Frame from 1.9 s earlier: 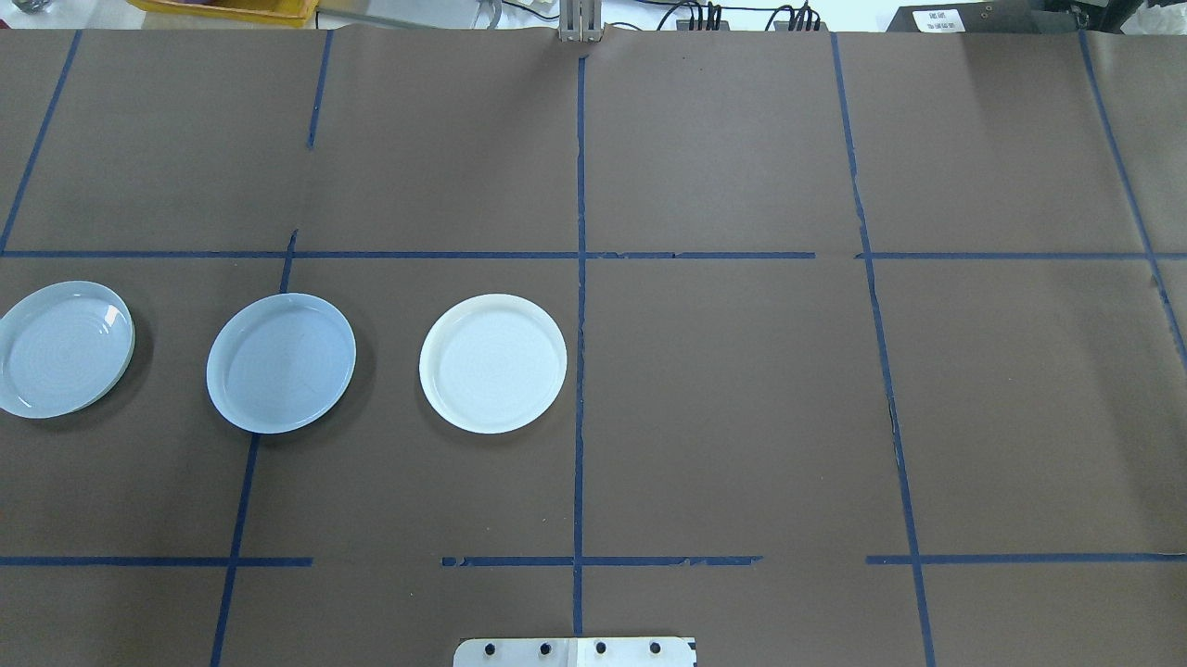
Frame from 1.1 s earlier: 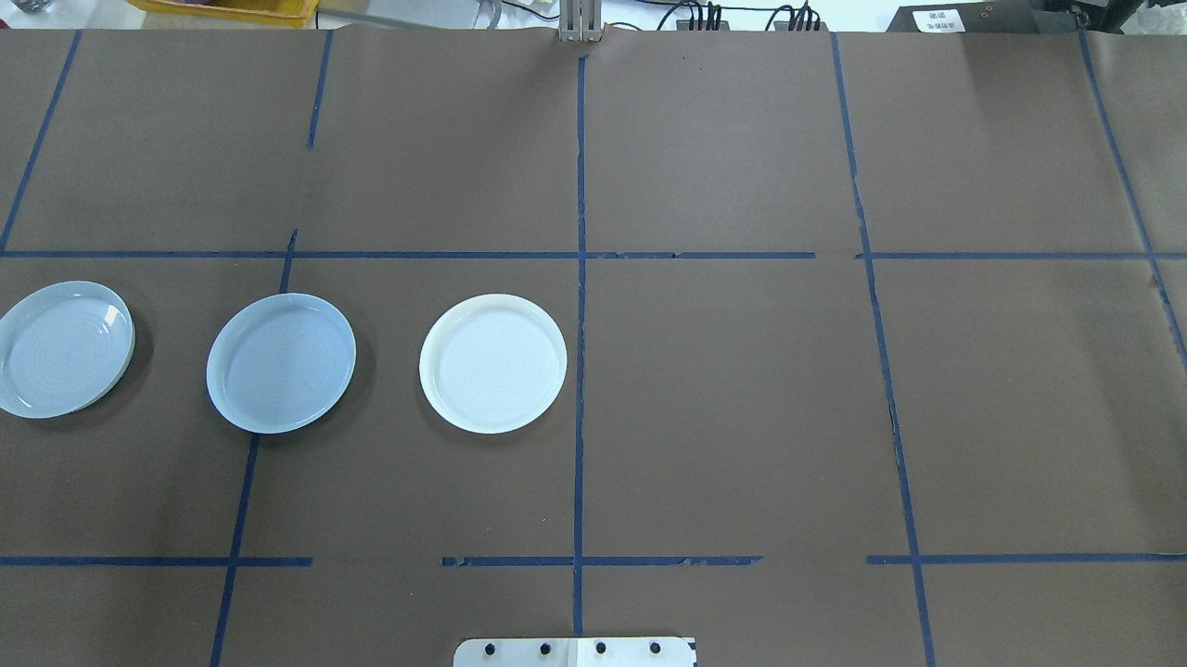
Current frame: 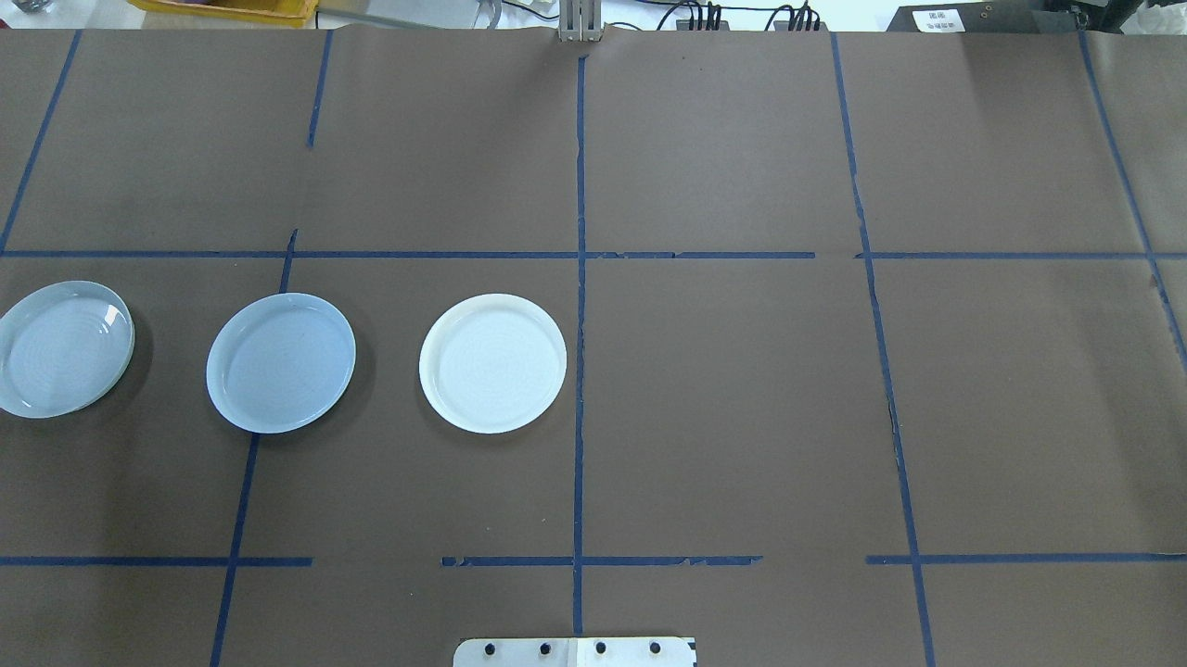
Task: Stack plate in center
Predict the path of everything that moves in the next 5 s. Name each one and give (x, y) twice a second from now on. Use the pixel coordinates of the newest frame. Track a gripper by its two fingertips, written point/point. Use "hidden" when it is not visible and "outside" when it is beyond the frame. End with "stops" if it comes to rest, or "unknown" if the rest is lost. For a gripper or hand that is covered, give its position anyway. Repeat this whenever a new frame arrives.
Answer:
light blue plate: (61, 348) (61, 348) (61, 348) (63, 350) (69, 323) (110, 302) (200, 315) (254, 339) (280, 363) stops
black robot gripper: outside (11, 350)/(0, 366) (18, 356)/(0, 372) (7, 358)/(0, 363) (9, 333)/(0, 338) (47, 317)/(38, 322) (137, 333)/(128, 337) (191, 356)/(181, 360) (223, 352)/(191, 369) (315, 315)/(256, 350) (406, 325)/(349, 359)

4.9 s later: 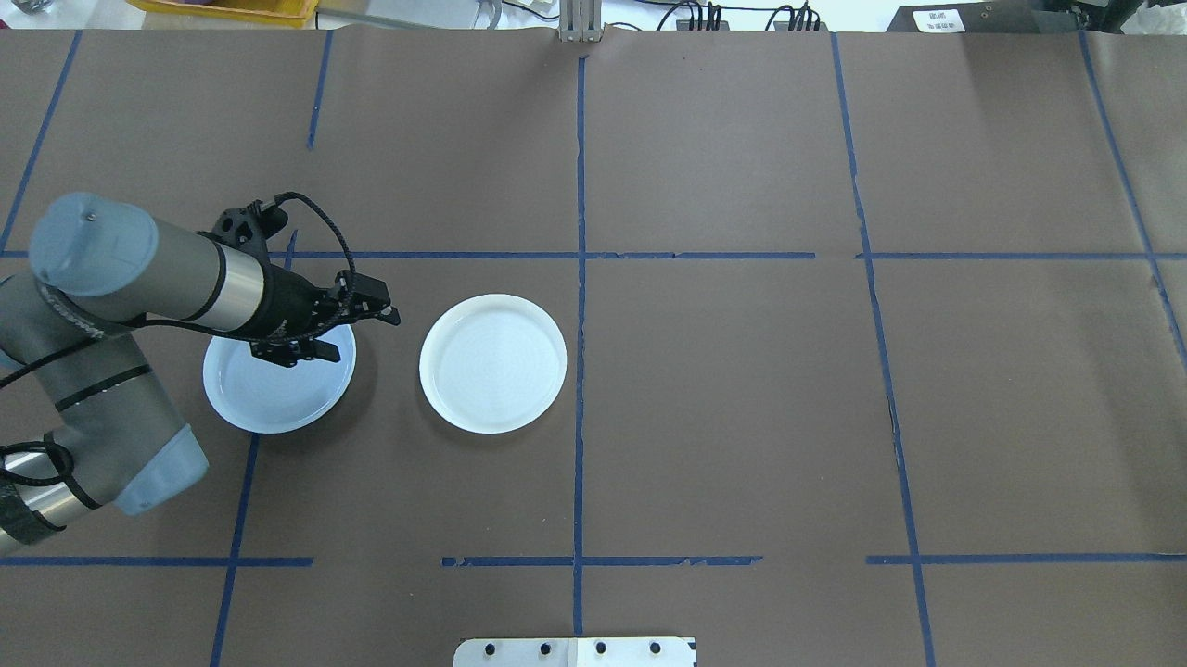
white plate: (493, 363) (493, 363) (494, 363) (497, 361) (500, 361) (457, 351) (344, 337) (285, 356) (264, 369) (259, 363) (269, 360)
black robot gripper: (399, 319)/(339, 354) (441, 351)/(392, 383) (451, 363)/(406, 390) (438, 378)/(428, 384) (439, 383)/(431, 387) (393, 371)/(385, 375) (276, 346)/(266, 350) (218, 361)/(208, 364) (197, 374)/(188, 377) (194, 369)/(184, 372) (205, 357)/(183, 367)

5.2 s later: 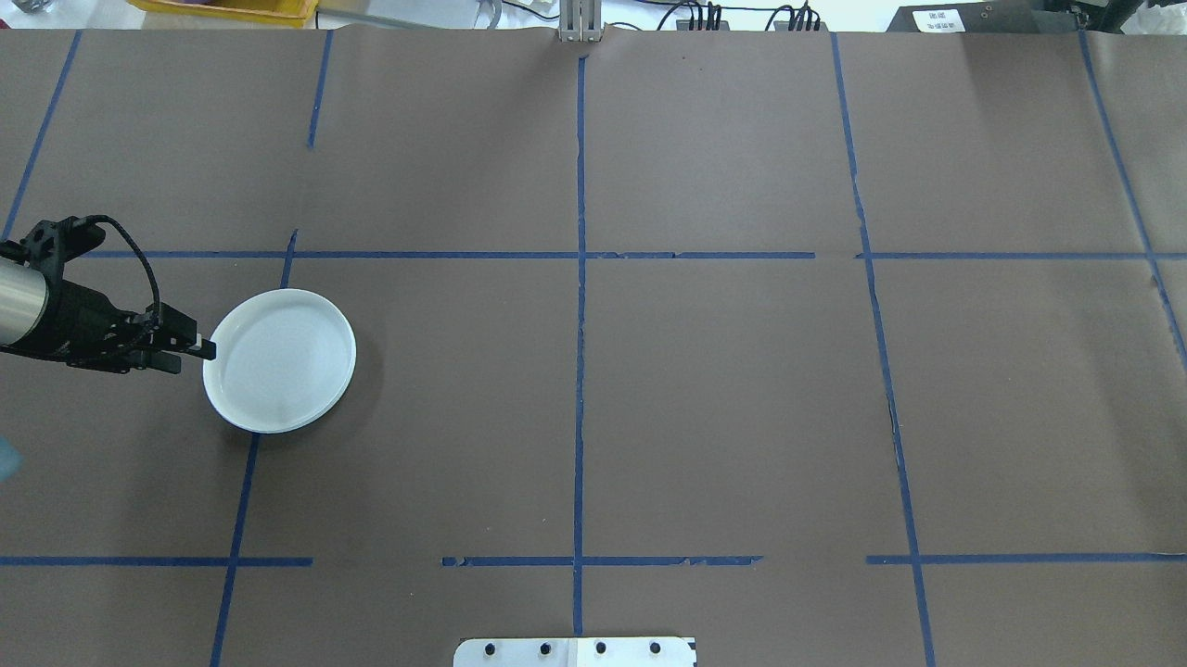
black robot gripper: (215, 350)/(182, 365) (173, 320)/(121, 345) (46, 315)/(0, 341) outside outside outside outside outside outside outside outside

